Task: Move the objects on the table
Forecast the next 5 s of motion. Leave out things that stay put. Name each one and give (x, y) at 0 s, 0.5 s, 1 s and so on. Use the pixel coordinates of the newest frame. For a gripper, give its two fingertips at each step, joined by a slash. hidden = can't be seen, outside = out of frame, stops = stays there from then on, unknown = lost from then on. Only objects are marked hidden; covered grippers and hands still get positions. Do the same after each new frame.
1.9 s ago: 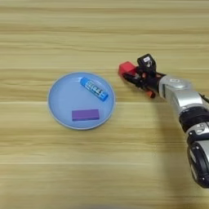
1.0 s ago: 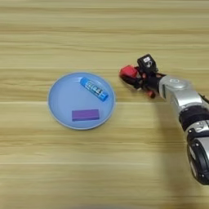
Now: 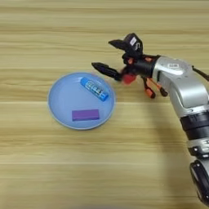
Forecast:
purple rectangular block: (86, 115) (86, 115) (86, 115) (86, 115) (86, 112) (87, 108) (91, 99) (101, 111) (110, 132) (117, 147) (119, 150)
black robot gripper: (91, 64)/(108, 42) (83, 99)/(92, 74) (84, 118)/(88, 91) (81, 122)/(83, 98) (82, 118)/(84, 103) (82, 112)/(84, 102) (86, 104)/(88, 93) (97, 118)/(97, 105) (107, 139)/(104, 126) (115, 155)/(111, 142) (110, 139)/(108, 121)

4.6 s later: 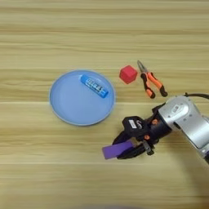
blue glue stick: (94, 86) (94, 86) (94, 86) (94, 86) (94, 86) (95, 86) (95, 84) (91, 82) (94, 74) (113, 76) (133, 88)
round blue plate: (83, 98) (83, 98) (83, 98) (83, 98) (83, 97) (83, 96) (84, 95) (84, 94) stops
black robot gripper: (117, 158)/(112, 145) (108, 134)/(108, 115) (100, 111)/(103, 86) (93, 91)/(102, 66) (91, 88)/(104, 67) (90, 95)/(101, 76) (90, 92)/(99, 77) (90, 88)/(95, 77) (93, 80)/(98, 71) (112, 83)/(117, 73) (132, 95)/(137, 85)

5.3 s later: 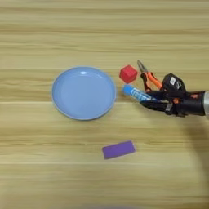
blue glue stick: (140, 96) (142, 103) (143, 106) (144, 108) (145, 110) (143, 111) (141, 113) stops
round blue plate: (84, 93) (84, 93) (84, 93) (84, 93) (84, 93) (84, 93) (84, 93) (84, 93) (86, 98) (88, 104) (89, 107)
black robot gripper: (139, 103)/(145, 93) (142, 111)/(148, 101) (142, 114)/(146, 104) (131, 106)/(139, 91) (116, 98)/(127, 77) (95, 100)/(108, 76) (86, 102)/(98, 80) (82, 105)/(95, 84) (85, 115)/(94, 91) (89, 124)/(95, 98) (88, 106)/(95, 79)

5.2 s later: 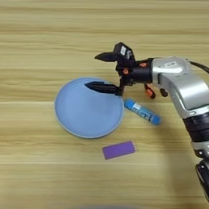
blue glue stick: (142, 112) (142, 112) (142, 112) (142, 112) (142, 112) (142, 112) (142, 112) (142, 109) (142, 103) (137, 89) (125, 86)
black robot gripper: (84, 84)/(94, 58) (115, 72)/(124, 44) (140, 84)/(150, 59) (141, 99)/(149, 75) (141, 114)/(149, 90) (141, 126)/(148, 103) (138, 120)/(145, 105) (137, 115)/(142, 105) (137, 108)/(142, 99) (133, 94)/(138, 85) (120, 91)/(126, 82)

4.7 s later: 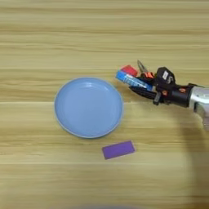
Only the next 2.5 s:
blue glue stick: (134, 82) (119, 88) (104, 95) (96, 98) (97, 96) (98, 94)
black robot gripper: (129, 87)/(135, 78) (114, 94)/(119, 84) (98, 101)/(104, 91) (90, 105)/(96, 92) (94, 107)/(98, 85) (97, 108)/(100, 77)

